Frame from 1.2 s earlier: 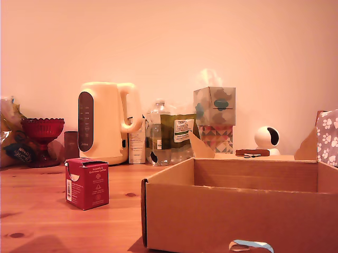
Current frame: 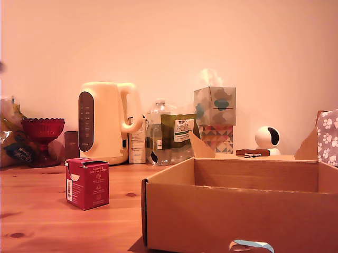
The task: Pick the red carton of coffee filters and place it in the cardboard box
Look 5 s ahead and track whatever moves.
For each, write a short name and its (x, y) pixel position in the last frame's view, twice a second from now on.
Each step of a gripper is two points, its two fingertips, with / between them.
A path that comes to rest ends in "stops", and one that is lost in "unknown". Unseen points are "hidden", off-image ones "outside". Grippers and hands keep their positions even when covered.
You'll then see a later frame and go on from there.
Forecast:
red coffee filter carton: (87, 183) (87, 183) (87, 183) (87, 183) (87, 183) (87, 183) (87, 183) (88, 184) (89, 184) (86, 120) (93, 120)
black robot gripper: outside outside (72, 126)/(101, 104) (71, 142)/(106, 122) (69, 158)/(111, 140) (68, 170)/(113, 153) (66, 176)/(110, 158) (70, 184)/(108, 171) (78, 193)/(107, 188) (72, 128)/(102, 127) (77, 128)/(104, 131)

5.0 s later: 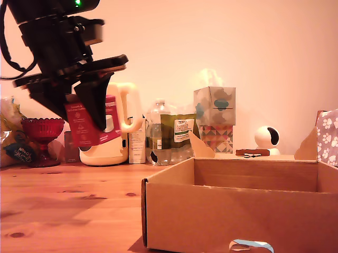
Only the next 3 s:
red coffee filter carton: (93, 120) (171, 83) (231, 35) (239, 87) (248, 140) (255, 175) (255, 184)
black robot gripper: (77, 128)/(104, 131) (157, 95)/(176, 94) (221, 56)/(246, 45) (228, 104)/(253, 99) (235, 152)/(260, 153) (234, 147)/(263, 139) (184, 93)/(193, 93)

